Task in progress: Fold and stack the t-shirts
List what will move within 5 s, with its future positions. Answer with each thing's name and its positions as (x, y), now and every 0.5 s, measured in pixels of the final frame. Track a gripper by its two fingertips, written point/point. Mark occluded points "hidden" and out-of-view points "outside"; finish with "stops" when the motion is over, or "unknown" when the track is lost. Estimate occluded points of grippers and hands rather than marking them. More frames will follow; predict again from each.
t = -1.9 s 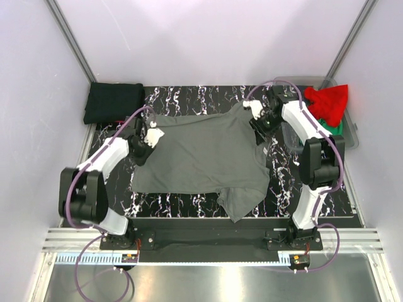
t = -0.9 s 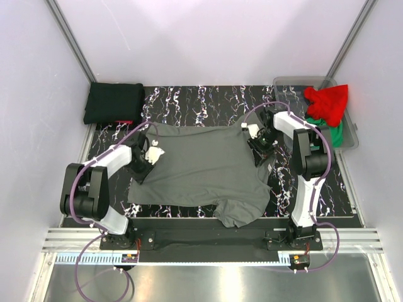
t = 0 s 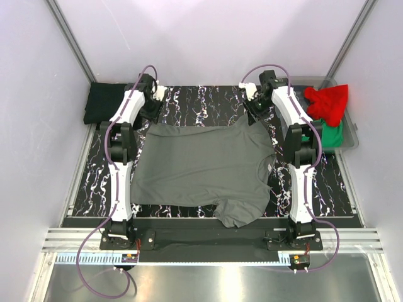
grey t-shirt: (205, 169) (205, 169) (205, 169) (205, 169) (205, 167) (204, 165) (204, 164) (204, 164) (205, 159) (205, 150) (205, 143)
robot's left gripper: (152, 121)/(156, 123) (152, 123)/(154, 124) (152, 124)/(155, 125) (156, 126)/(156, 126) (154, 112)/(154, 112) (151, 109)/(151, 109) (152, 110)/(152, 110) (156, 111)/(156, 111) (156, 113)/(156, 113) (148, 102)/(148, 102) (147, 99)/(147, 99)
robot's right gripper: (250, 124)/(253, 123) (250, 124)/(253, 122) (250, 124)/(253, 123) (251, 124)/(253, 123) (255, 118)/(258, 116) (252, 112)/(257, 110) (247, 111)/(253, 109) (245, 108)/(251, 107) (246, 109)/(246, 109) (253, 98)/(253, 98) (249, 86)/(249, 86)

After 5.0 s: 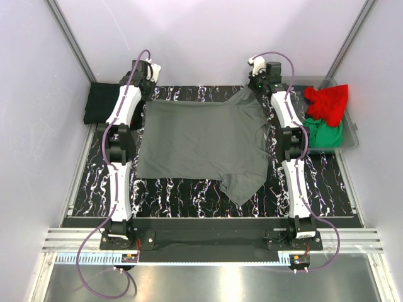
grey t-shirt: (205, 142) (205, 140) (205, 141) (205, 143) (204, 146) (204, 149) (204, 153) stops
robot's left gripper: (147, 99)/(147, 99) (147, 98)/(147, 98) (144, 97)/(144, 97) (143, 98)/(143, 98) (141, 98)/(141, 98) (142, 111)/(142, 111) (143, 121)/(143, 121) (140, 117)/(143, 118) (156, 116)/(156, 116) (151, 117)/(154, 119) (149, 118)/(153, 119)
robot's right gripper: (248, 86)/(248, 86) (238, 76)/(238, 76) (247, 83)/(247, 83) (249, 96)/(249, 96) (254, 100)/(254, 100) (255, 115)/(255, 115) (252, 136)/(252, 136) (255, 140)/(257, 139) (241, 130)/(244, 128) (235, 130)/(239, 128) (230, 134)/(233, 131)

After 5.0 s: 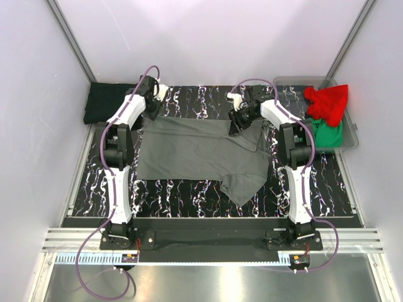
robot's right gripper: (230, 134)/(233, 131) (232, 135)/(235, 133) (228, 137)/(231, 135) (225, 144)/(227, 141) (238, 132)/(240, 130) (238, 133)/(241, 131) (238, 136)/(241, 134) (237, 137)/(240, 135) (236, 141)/(239, 139) (237, 140)/(240, 138) (233, 145)/(236, 143)

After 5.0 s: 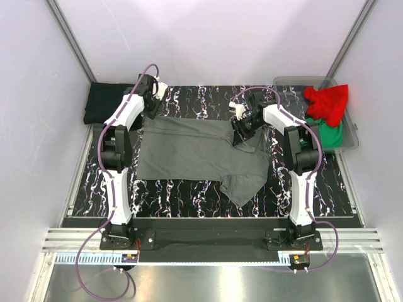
robot's right gripper: (233, 145)/(236, 144) (221, 156)/(223, 154) (231, 147)/(234, 145) (232, 139)/(234, 137) (231, 142)/(233, 140) (231, 146)/(232, 145) (224, 147)/(224, 147) (218, 151)/(219, 150) (227, 138)/(228, 137) (253, 133)/(256, 132) (256, 140)/(259, 138)

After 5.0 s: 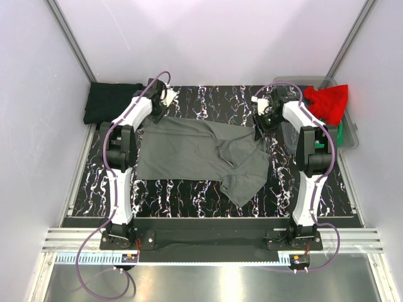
grey t-shirt: (205, 154) (205, 154) (205, 154) (206, 154) (207, 153) (206, 153) (204, 152) (204, 152) (204, 152) (204, 151) (205, 145)
robot's left gripper: (152, 120)/(155, 122) (152, 120)/(156, 123) (153, 121)/(157, 124) (152, 123)/(156, 126) (151, 125)/(154, 128) (151, 126)/(152, 127) (149, 128)/(149, 128) (147, 125)/(147, 125) (145, 126)/(147, 127) (149, 127)/(150, 128) (149, 123)/(150, 124)
robot's right gripper: (256, 140)/(259, 139) (257, 143)/(258, 142) (260, 142)/(260, 142) (265, 141)/(265, 141) (267, 131)/(267, 131) (267, 131)/(267, 131) (264, 127)/(264, 127) (263, 125)/(264, 125) (263, 117)/(266, 115) (255, 124)/(257, 123) (257, 120)/(260, 119)

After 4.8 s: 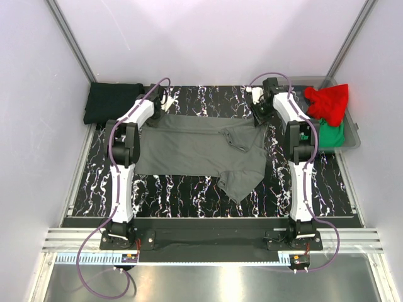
grey t-shirt: (203, 149) (211, 137) (211, 137) (211, 137) (211, 137) (211, 137) (211, 137) (211, 137) (211, 137) (211, 134) (212, 129)
robot's left gripper: (149, 125)/(150, 126) (152, 118)/(153, 119) (140, 97)/(152, 105) (144, 131)/(156, 138) (144, 136)/(155, 142) (143, 134)/(154, 141) (141, 144)/(151, 151) (146, 155)/(153, 162) (148, 163)/(154, 167) (150, 164)/(150, 164) (150, 140)/(150, 140)
robot's right gripper: (256, 126)/(258, 125) (258, 110)/(261, 108) (264, 106)/(269, 103) (256, 182)/(256, 175) (247, 181)/(247, 174) (250, 183)/(249, 176) (249, 179)/(249, 179) (250, 178)/(250, 178) (250, 179)/(250, 179) (250, 171)/(250, 171) (261, 129)/(261, 129)

